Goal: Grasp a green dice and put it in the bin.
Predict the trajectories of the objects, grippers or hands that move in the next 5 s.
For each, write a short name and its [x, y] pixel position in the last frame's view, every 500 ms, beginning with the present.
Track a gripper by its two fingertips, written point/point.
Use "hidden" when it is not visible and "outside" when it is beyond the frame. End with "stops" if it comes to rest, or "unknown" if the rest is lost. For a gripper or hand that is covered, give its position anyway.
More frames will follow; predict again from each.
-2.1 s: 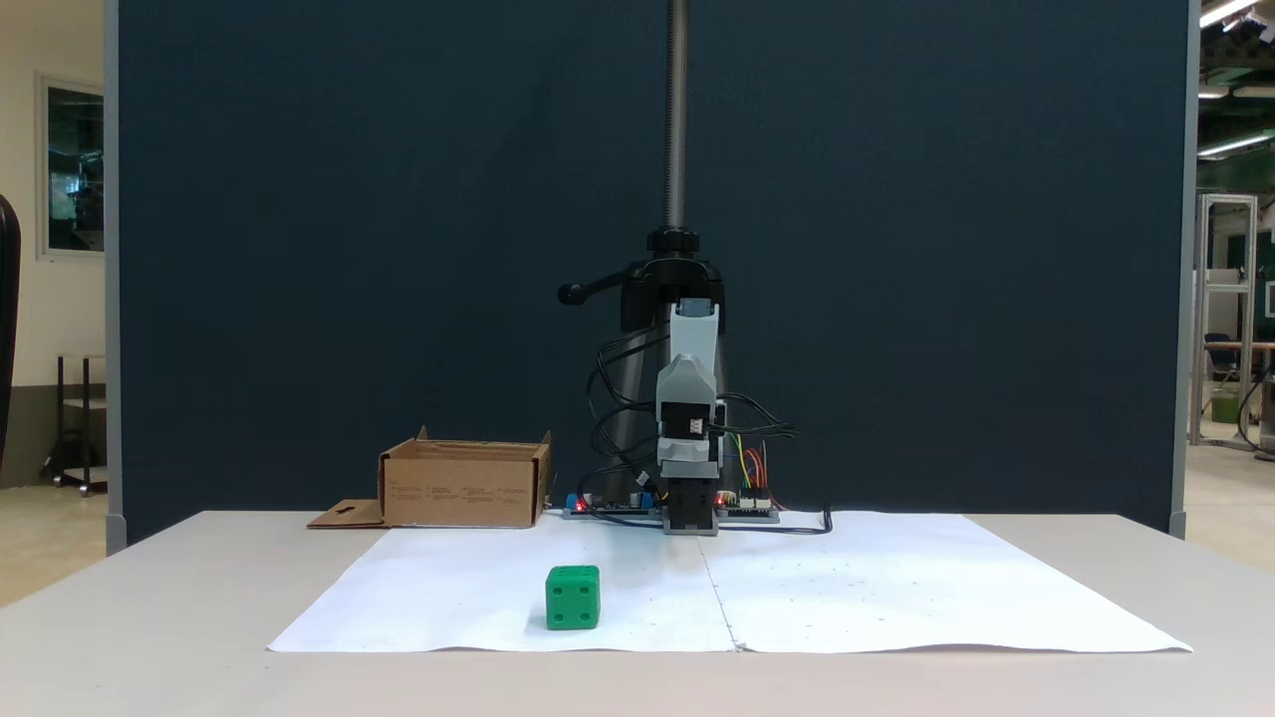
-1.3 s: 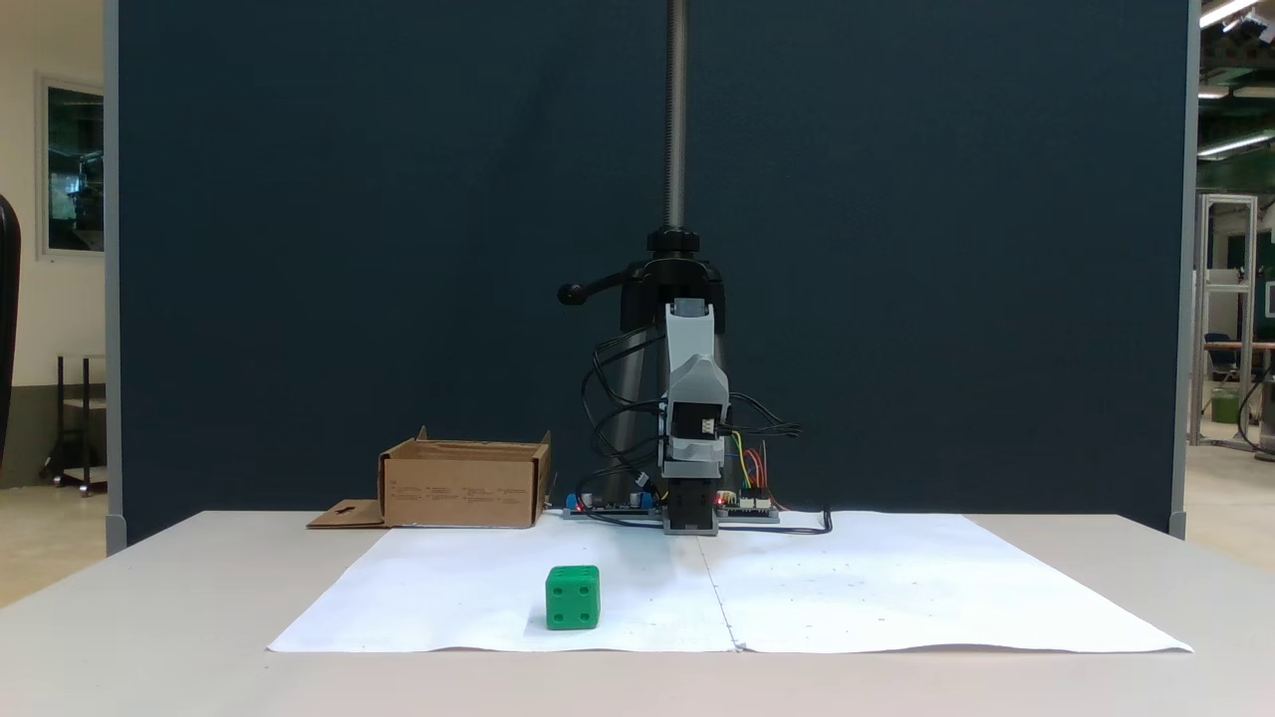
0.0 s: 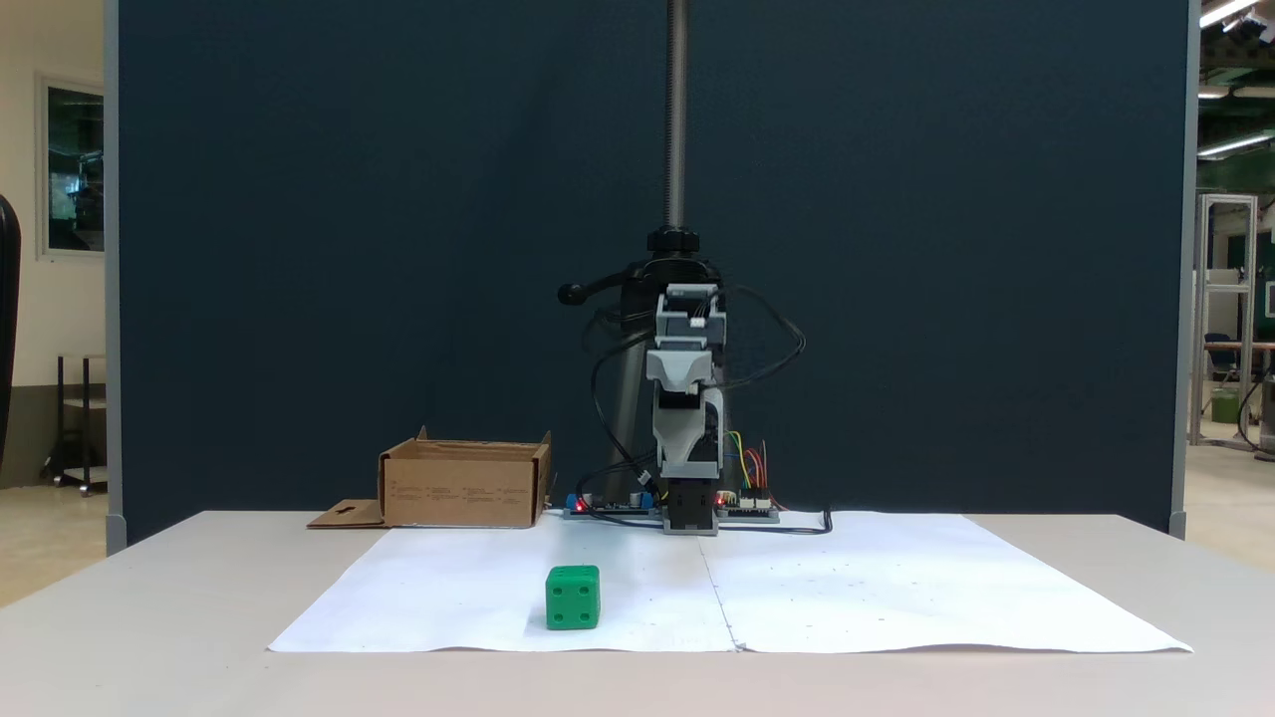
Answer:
green dice: [572, 597] [572, 597] [572, 597] [572, 597] [572, 597] [572, 597] [572, 597] [572, 597] [572, 597] [573, 596] [510, 500]
gripper: [684, 367]/[686, 424] [649, 360]/[658, 403] [563, 441]/[588, 471] [585, 486]/[593, 497] [539, 507]/[552, 515] [540, 567]/[551, 563] [558, 596]/[565, 587] [560, 607]/[566, 599] [560, 630]/[565, 620] [560, 630]/[564, 624] [485, 518]/[496, 526]

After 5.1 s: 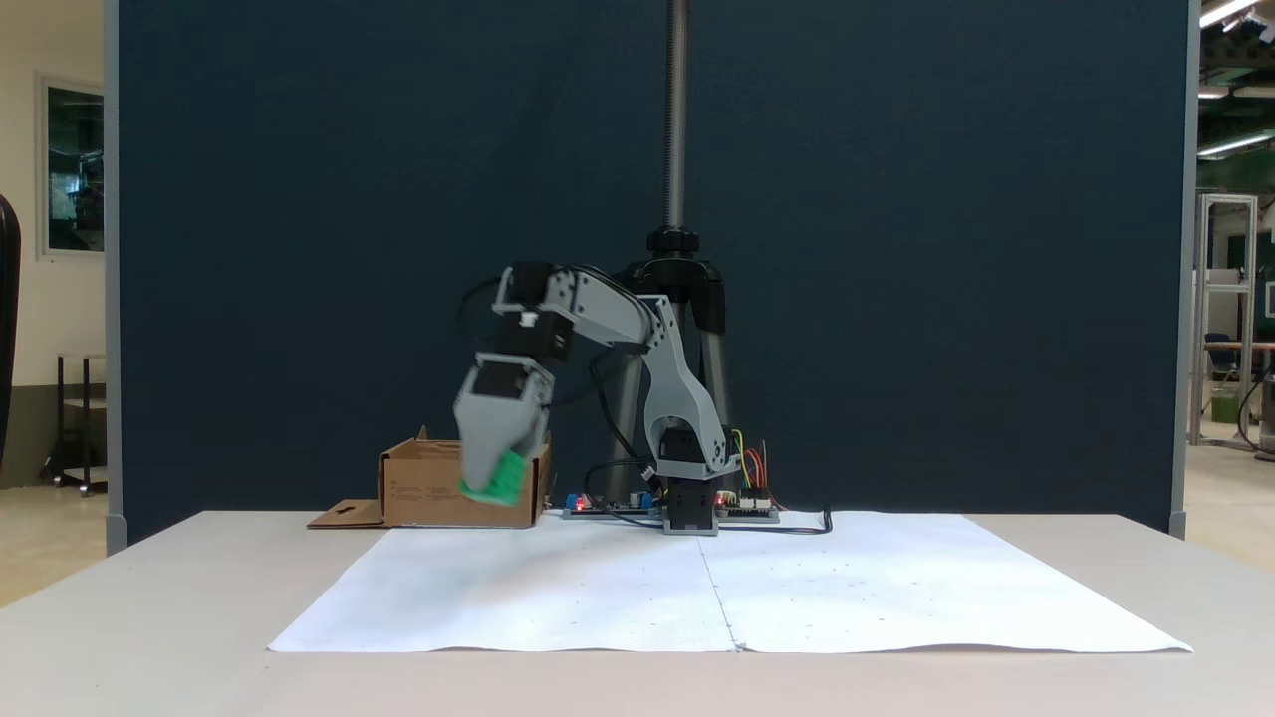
green dice: [494, 476] [428, 392] [414, 384] [478, 418] [476, 418] hidden hidden hidden hidden hidden hidden
gripper: [461, 483]/[475, 494] [371, 378]/[395, 395] [366, 367]/[390, 383] [431, 415]/[456, 423] [432, 412]/[457, 422] [418, 405]/[461, 421] [379, 348]/[421, 382] [528, 305]/[551, 362] [742, 356]/[734, 412] [711, 433]/[707, 485] [705, 447]/[703, 503]

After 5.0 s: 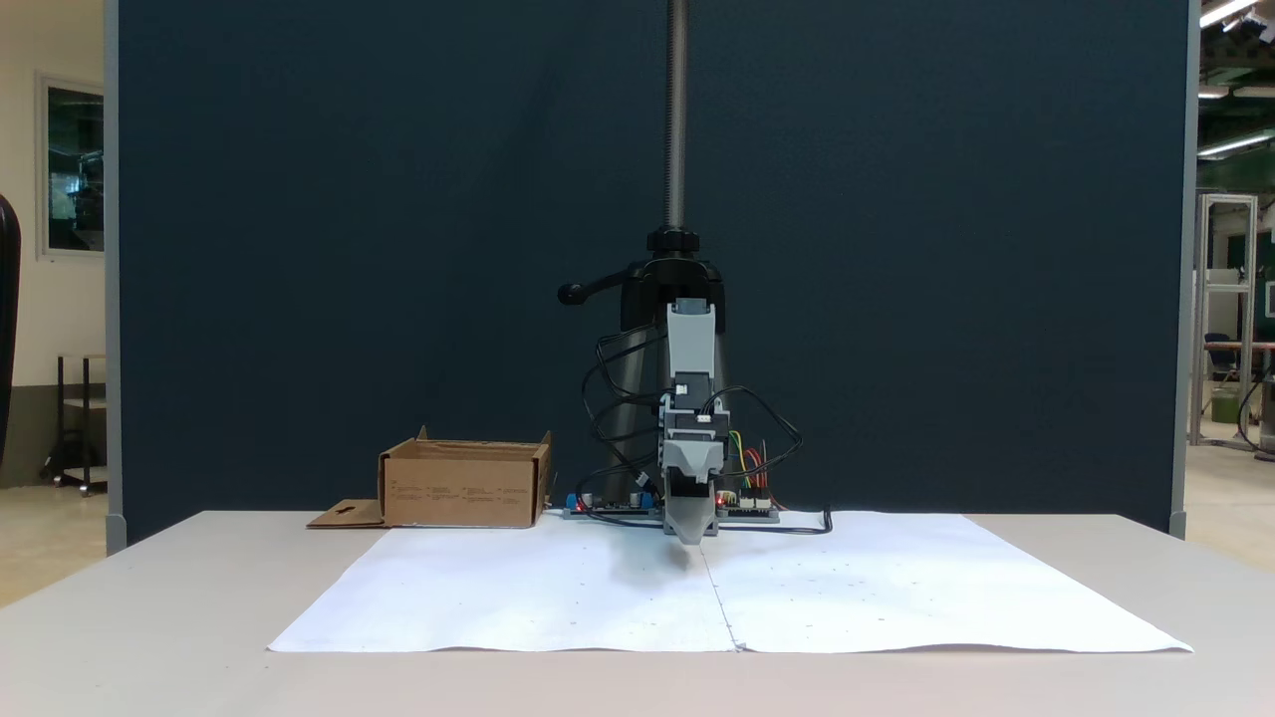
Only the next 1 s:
gripper: [705, 447]/[703, 503] [704, 381]/[703, 447] [700, 361]/[699, 429]

